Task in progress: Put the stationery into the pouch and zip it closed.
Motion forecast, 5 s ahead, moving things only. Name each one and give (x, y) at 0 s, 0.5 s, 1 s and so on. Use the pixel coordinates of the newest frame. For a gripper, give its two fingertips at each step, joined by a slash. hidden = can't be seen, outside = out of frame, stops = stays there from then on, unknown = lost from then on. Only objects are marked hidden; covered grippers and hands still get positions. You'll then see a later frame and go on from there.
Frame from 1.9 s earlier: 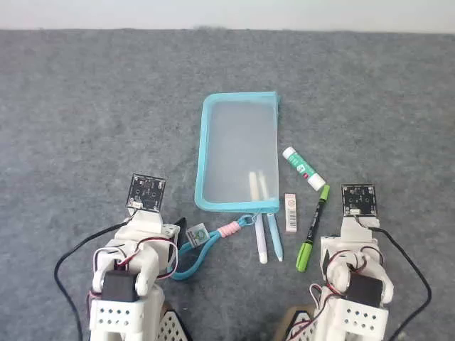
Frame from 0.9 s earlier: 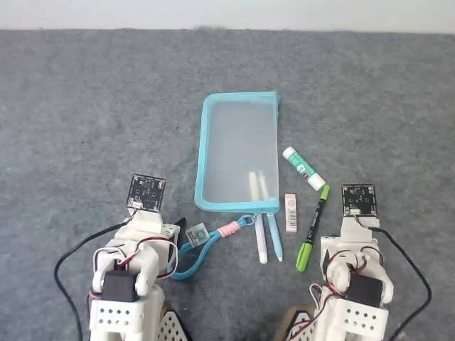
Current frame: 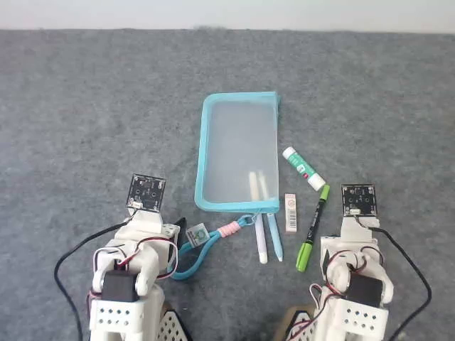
translucent zip pouch with blue trim: (238, 152) (238, 152) (238, 152) (238, 152) (238, 152) (238, 152) (239, 152) (239, 151) (240, 148) (238, 141) (240, 134)
right gripper: (334, 235)/(346, 235) (334, 235)/(346, 235) (334, 235)/(346, 235) (310, 218)/(323, 216) (286, 202)/(300, 198) (262, 185)/(277, 179) (243, 204)/(260, 200) (225, 223)/(243, 220) (228, 220)/(241, 218) (239, 214)/(249, 212) (258, 205)/(266, 202)

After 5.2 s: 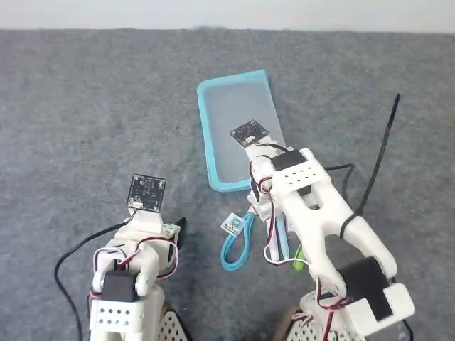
translucent zip pouch with blue trim: (242, 131) (242, 131) (242, 131) (238, 131) (233, 130) (236, 136) (238, 141) (236, 145) (238, 148) (220, 142) (197, 132)
left gripper: (148, 212)/(184, 217) (148, 212)/(184, 217) (148, 212)/(184, 217) (148, 212)/(184, 217) (148, 212)/(184, 217) (154, 202)/(190, 208) (157, 186)/(193, 192) (145, 147)/(186, 150) (175, 152)/(216, 160) (189, 156)/(226, 167) (196, 158)/(229, 170)
right gripper: (266, 202)/(274, 198) (244, 193)/(259, 189) (249, 203)/(260, 200) (262, 192)/(272, 188) (276, 180)/(283, 176) (277, 190)/(284, 185) (277, 198)/(284, 193) (273, 203)/(280, 197) (274, 205)/(281, 199) (257, 189)/(264, 183) (235, 169)/(242, 163)

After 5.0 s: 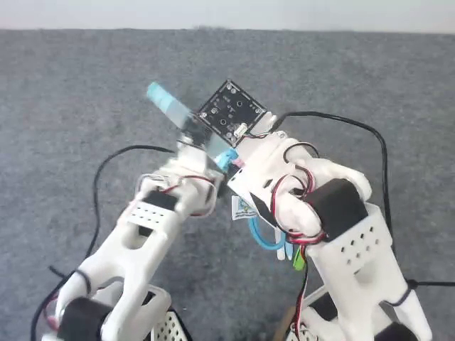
translucent zip pouch with blue trim: (197, 132) (200, 132) (203, 131) (204, 129) (205, 127) (194, 139) (194, 139) (185, 143) (186, 144) (198, 140) (220, 139)
left gripper: (196, 158)/(229, 170) (158, 154)/(200, 161) (133, 152)/(181, 158) (159, 160)/(206, 177) (186, 168)/(231, 195) (194, 170)/(237, 199) (194, 170)/(232, 195) (187, 166)/(224, 189) (186, 165)/(221, 184) (184, 162)/(212, 176) (164, 161)/(173, 164)
right gripper: (235, 169)/(242, 163) (241, 179)/(248, 173) (246, 187)/(253, 180) (246, 185)/(253, 179) (247, 184)/(254, 178) (245, 195)/(252, 188) (245, 195)/(252, 188) (236, 208)/(244, 202) (247, 201)/(255, 194) (250, 197)/(260, 187) (245, 201)/(263, 183)

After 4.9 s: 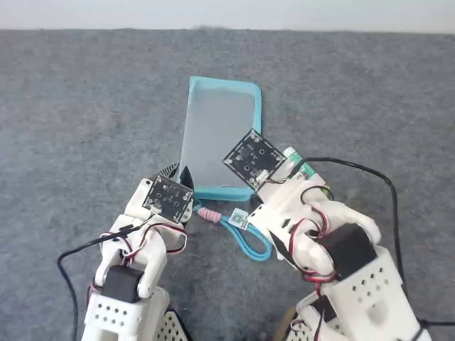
translucent zip pouch with blue trim: (220, 139) (220, 139) (220, 139) (220, 139) (220, 139) (220, 139) (225, 140) (239, 142) stops
left gripper: (179, 163)/(187, 166) (102, 156)/(117, 156) (44, 147)/(61, 145) (0, 139)/(16, 131) (0, 139)/(13, 130) (0, 139)/(11, 129) (27, 139)/(43, 132) (93, 139)/(124, 143) (158, 170)/(192, 183) (178, 170)/(214, 185) (171, 162)/(208, 172)
right gripper: (251, 198)/(270, 181) (220, 210)/(236, 192) (204, 217)/(219, 199) (198, 221)/(213, 204) (201, 220)/(213, 207) (204, 220)/(213, 210) (212, 212)/(219, 204) (228, 192)/(236, 185) (231, 193)/(239, 185) (227, 197)/(236, 189) (224, 203)/(232, 195)

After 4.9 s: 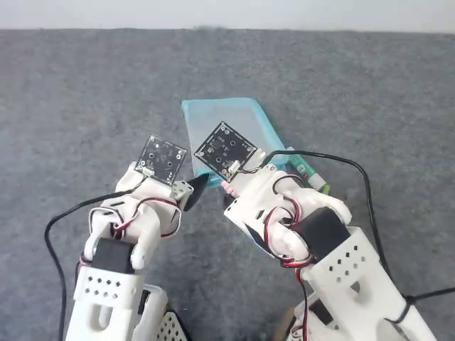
translucent zip pouch with blue trim: (234, 142) (259, 161) (242, 158) (196, 139) (181, 136) (178, 136) stops
green and white glue stick: (305, 169) (305, 169) (297, 175) (297, 175) (297, 175) (297, 175) (297, 175) (297, 175) (295, 177) (293, 179) (292, 183)
small pink box with barcode: hidden (298, 212) (298, 212) hidden hidden hidden (298, 212) (298, 212) (298, 212) (297, 219) (294, 227)
left gripper: (173, 163)/(210, 173) (166, 161)/(201, 169) (169, 156)/(178, 158) (132, 153)/(141, 154) (119, 153)/(128, 154) (118, 154)/(127, 155) stops
right gripper: (225, 198)/(234, 190) (218, 224)/(225, 216) (223, 224)/(230, 216) (240, 204)/(247, 197) (245, 194)/(252, 187) (264, 187)/(277, 176) (284, 179)/(302, 166) (291, 183)/(310, 169) (293, 189)/(310, 176) (292, 191)/(307, 180) (291, 192)/(304, 183)

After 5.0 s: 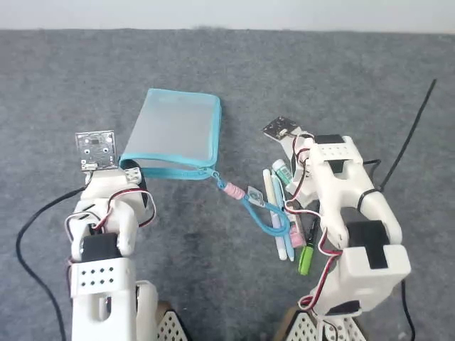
translucent zip pouch with blue trim: (174, 136) (188, 133) (204, 132) (222, 134) (228, 136) (228, 137) (229, 138) (226, 138) stops
green and white glue stick: (292, 183) (275, 188) (256, 195) (236, 205) (236, 177) (233, 155) (209, 118) (202, 110) stops
green and black marker: (313, 230) (313, 231) (313, 232) (313, 232) (313, 232) (313, 232) (313, 232) (313, 232) (313, 232) (312, 230) (312, 200)
left gripper: (117, 157)/(126, 158) (140, 160)/(149, 162) (162, 163)/(170, 166) (181, 166)/(188, 169) (191, 167)/(198, 170) (197, 168)/(204, 170) (193, 168)/(200, 170) (184, 167)/(191, 169) stops
right gripper: (291, 192)/(304, 183) (274, 198)/(287, 190) (256, 205)/(268, 196) (234, 213)/(246, 204) (233, 184)/(245, 175) (228, 161)/(242, 152) (243, 156)/(261, 146) (293, 184)/(315, 177) (303, 216)/(327, 207) (304, 223)/(318, 218) (306, 195)/(315, 191)

